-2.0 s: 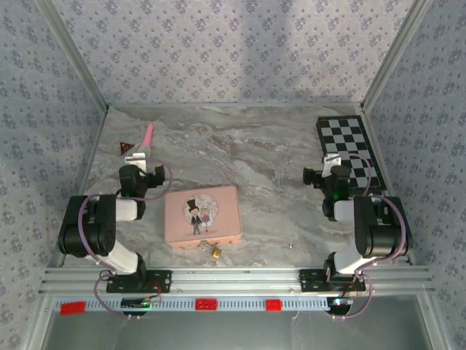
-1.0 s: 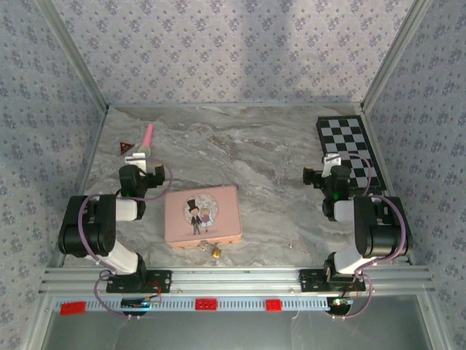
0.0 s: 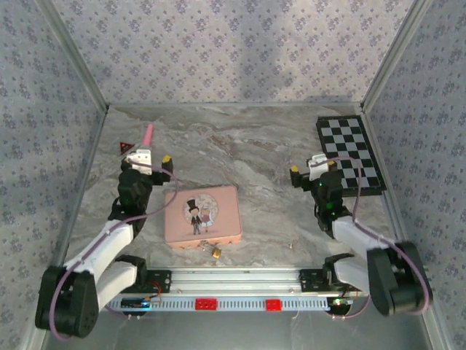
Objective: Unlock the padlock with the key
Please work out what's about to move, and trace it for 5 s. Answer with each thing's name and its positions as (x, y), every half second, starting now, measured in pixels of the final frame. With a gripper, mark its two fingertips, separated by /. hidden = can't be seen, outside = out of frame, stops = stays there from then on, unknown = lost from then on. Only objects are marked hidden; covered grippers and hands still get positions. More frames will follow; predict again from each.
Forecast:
robot's left gripper: (137, 156)/(165, 157) (121, 173)/(142, 158) (164, 192)/(188, 189) (174, 189)/(198, 194) (171, 189)/(196, 192) (169, 188)/(194, 191) stops
robot's right gripper: (297, 166)/(323, 161) (316, 149)/(342, 157) (287, 171)/(313, 176) (270, 216)/(293, 214) (286, 242)/(301, 241) (288, 245)/(296, 244) (287, 245)/(294, 243) (290, 245)/(294, 244) (290, 245)/(296, 243) stops

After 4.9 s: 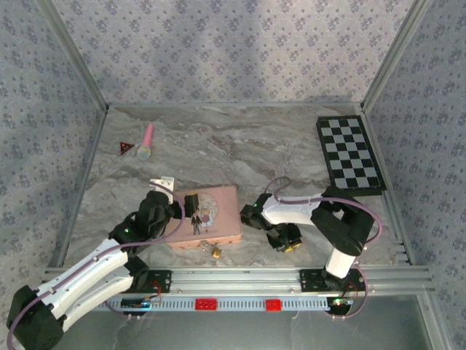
robot's left gripper: (168, 191)/(194, 194) (168, 191)/(194, 194) (168, 190)/(193, 193) (169, 191)/(194, 194) (210, 184)/(231, 196) (234, 192)/(246, 212) (233, 188)/(242, 203) (232, 188)/(237, 196) (231, 188)/(234, 192) stops
robot's right gripper: (293, 246)/(298, 244) (295, 246)/(299, 243) (296, 244)/(298, 243) (295, 233)/(295, 233) (279, 202)/(279, 202) (254, 184)/(254, 184) (236, 186)/(237, 186) (234, 186)/(234, 186) (233, 187)/(234, 187) (234, 186)/(234, 186) (239, 184)/(239, 184)

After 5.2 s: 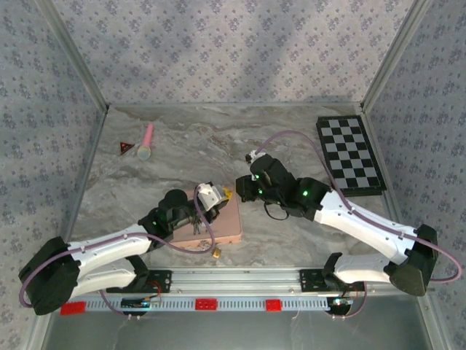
small silver key: (233, 190) (234, 189) (240, 185) (248, 181) (254, 181) stops
robot's left gripper: (231, 192)/(231, 193) (228, 188)/(229, 189) (236, 177)/(236, 178) (245, 179)/(245, 179) (253, 176)/(253, 177) (252, 179)/(252, 179) stops
robot's right gripper: (238, 183)/(241, 183) (244, 185)/(251, 187) (262, 191)/(267, 196) (264, 182)/(266, 188) (255, 179)/(257, 188) (256, 179)/(257, 184) (256, 180)/(256, 184) stops

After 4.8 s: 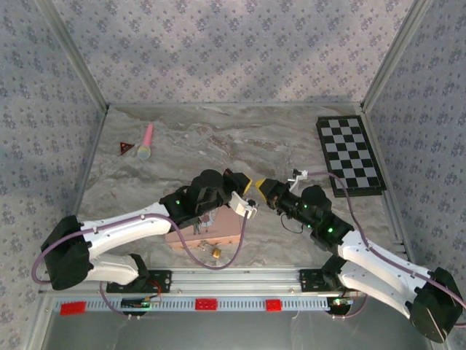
small silver key: (253, 183) (256, 182) (259, 182) (261, 181) (255, 186) (248, 188) (245, 187) (245, 186) (239, 180) (231, 171) (225, 182)
robot's left gripper: (251, 180)/(251, 180) (251, 179)/(251, 180) (249, 177)/(248, 184) (223, 171)/(229, 179) (189, 180)/(199, 183) (221, 183)/(228, 187) (236, 179)/(240, 183) (240, 182)/(242, 185) (243, 185)/(243, 186) (225, 166)/(226, 166) (221, 178)/(221, 178)
robot's right gripper: (256, 183)/(257, 185) (255, 182)/(255, 184) (259, 182)/(259, 182) (264, 182)/(264, 182) (256, 190)/(256, 190) (250, 190)/(250, 190) (248, 190)/(248, 189) (247, 189)/(247, 188) (248, 188)/(248, 188) (249, 190)/(256, 185) (226, 196)/(234, 187)

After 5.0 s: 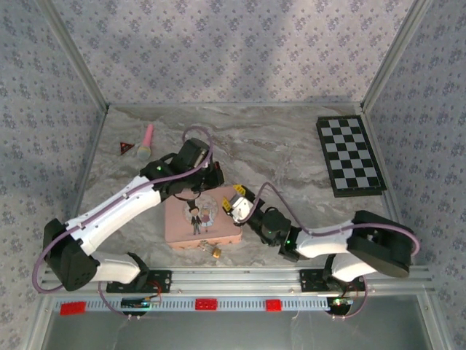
small silver key: (225, 182) (222, 187) (221, 186) (220, 185) (220, 185) (220, 184) (221, 184) (231, 179) (250, 184) (255, 190) (257, 194)
pink tin case: (203, 217) (203, 217) (203, 217) (203, 217) (203, 217) (203, 217) (203, 217) (203, 217) (203, 217) (206, 213) (210, 208)
robot's left gripper: (221, 178)/(221, 178) (219, 184)/(220, 184) (217, 183)/(217, 183) (216, 182)/(217, 182) (217, 180)/(217, 180) (217, 180)/(218, 180) (218, 180)/(218, 180) (213, 177)/(222, 173) (174, 183)/(186, 181) (158, 229)/(176, 228) (159, 247)/(181, 243)
robot's right gripper: (225, 196)/(234, 187) (223, 188)/(229, 183) (221, 187)/(226, 183) (219, 188)/(225, 183) (217, 186)/(222, 181) (219, 184)/(222, 181) (221, 182)/(222, 182) (231, 180)/(231, 180) (254, 184)/(255, 184) (259, 202)/(259, 201) (259, 202)/(259, 202)

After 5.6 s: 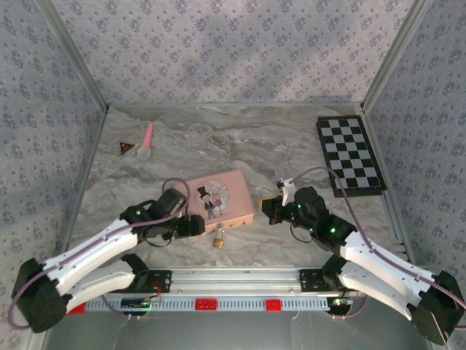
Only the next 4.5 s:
small silver key: (258, 200) (261, 200) (260, 205) (256, 214) (254, 219) (251, 222) (248, 219) (245, 216) (242, 214) (241, 212)
pink tin case: (215, 203) (226, 173) (227, 166) stops
brass padlock: (218, 241) (229, 208) (229, 201) (229, 201) hidden hidden hidden hidden (233, 201) (236, 202)
robot's left gripper: (181, 232)/(201, 228) (188, 184)/(207, 184) (202, 201)/(219, 202) (220, 199)/(234, 199) (226, 197)/(237, 196) (232, 199)/(237, 199) (232, 199)/(235, 199) (229, 201)/(231, 201) (232, 203)/(233, 203) (235, 203)/(236, 202)
robot's right gripper: (261, 201)/(261, 201) (264, 200)/(264, 200) (262, 205)/(262, 205) (254, 219)/(254, 219) (253, 225)/(253, 225) (251, 226)/(251, 226) (248, 223)/(248, 223) (245, 221)/(245, 221) (245, 218)/(245, 218) (241, 218)/(241, 218)

